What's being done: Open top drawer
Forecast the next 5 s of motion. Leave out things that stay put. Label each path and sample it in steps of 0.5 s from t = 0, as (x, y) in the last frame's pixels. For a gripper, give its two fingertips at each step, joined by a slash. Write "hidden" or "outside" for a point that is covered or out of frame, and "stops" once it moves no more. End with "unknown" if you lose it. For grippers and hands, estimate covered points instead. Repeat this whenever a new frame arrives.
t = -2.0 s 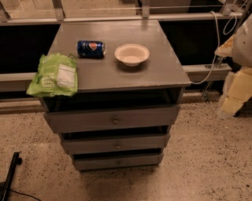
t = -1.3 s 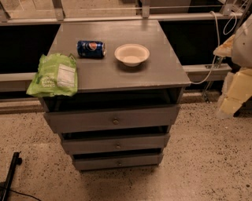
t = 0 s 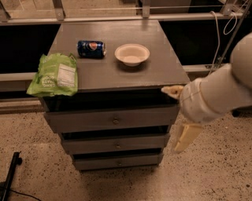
robot gripper with yellow fingers: (161, 90)/(174, 152) (157, 95)/(170, 155) (154, 99)/(168, 157) (150, 102)/(166, 158) (151, 102)/(167, 156) (152, 101)/(170, 152) (155, 99)/(172, 145) (158, 96)/(170, 140) (157, 93)/(163, 136) (154, 96)/(160, 137) (152, 99)/(158, 138)

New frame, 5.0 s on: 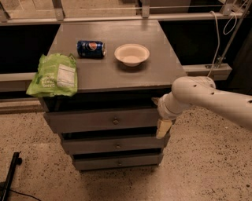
grey wooden top drawer: (113, 110) (113, 111) (113, 113) (113, 116) (113, 116) (113, 116) (113, 116) (113, 119) (113, 126) stops
robot gripper with yellow fingers: (152, 99)/(158, 138) (151, 103)/(155, 131) (152, 106)/(155, 128) (152, 111)/(157, 134) (152, 106)/(159, 141) (151, 104)/(160, 143) (149, 111)/(157, 144) (150, 119)/(155, 144) (150, 130)/(155, 146) (148, 119)/(159, 153) (149, 118)/(162, 157)

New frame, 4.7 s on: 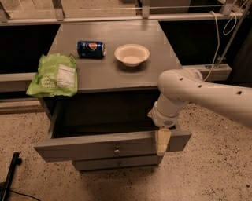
grey wooden top drawer: (114, 127) (114, 127) (114, 129) (114, 133) (114, 136) stops
robot gripper with yellow fingers: (148, 115)/(160, 155) (150, 119)/(163, 158) (151, 127)/(163, 160) (152, 137)/(162, 162) (152, 146)/(160, 164) (152, 142)/(158, 155) (151, 138)/(155, 145) (150, 135)/(152, 137) (146, 134)/(148, 136) (142, 133)/(143, 136) (132, 133)/(133, 136)

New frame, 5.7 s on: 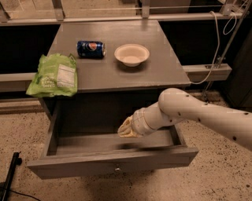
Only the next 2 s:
robot gripper with yellow fingers: (118, 132)/(120, 136) (113, 136)/(115, 140) (109, 144)/(110, 149) (111, 145)/(113, 149) (117, 144)/(119, 148)

